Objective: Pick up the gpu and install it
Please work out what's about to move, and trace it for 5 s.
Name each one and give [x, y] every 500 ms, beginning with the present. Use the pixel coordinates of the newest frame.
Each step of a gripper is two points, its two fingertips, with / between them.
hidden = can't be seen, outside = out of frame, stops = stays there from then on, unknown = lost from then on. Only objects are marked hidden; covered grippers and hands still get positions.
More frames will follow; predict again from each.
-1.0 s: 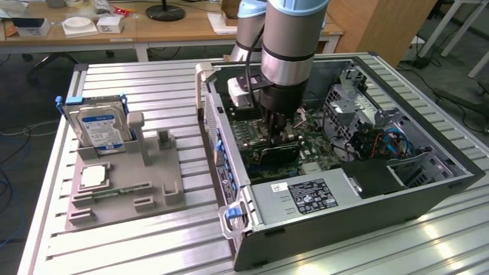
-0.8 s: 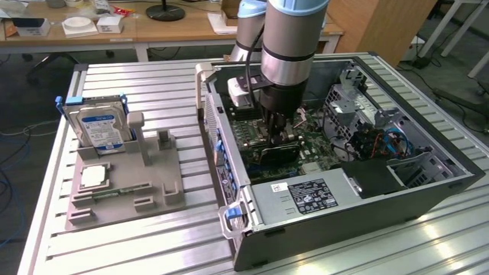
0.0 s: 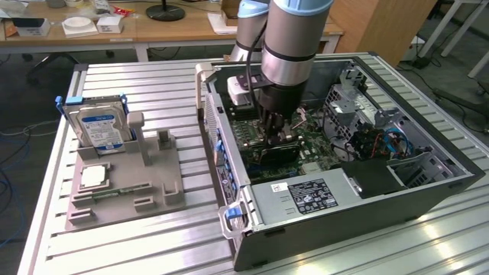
gripper: [268, 146]/[268, 146] [261, 147]/[261, 148] [255, 147]/[255, 147] [251, 146]/[251, 146] [246, 143]/[246, 144] [242, 140]/[242, 140] [237, 138]/[237, 138] stops

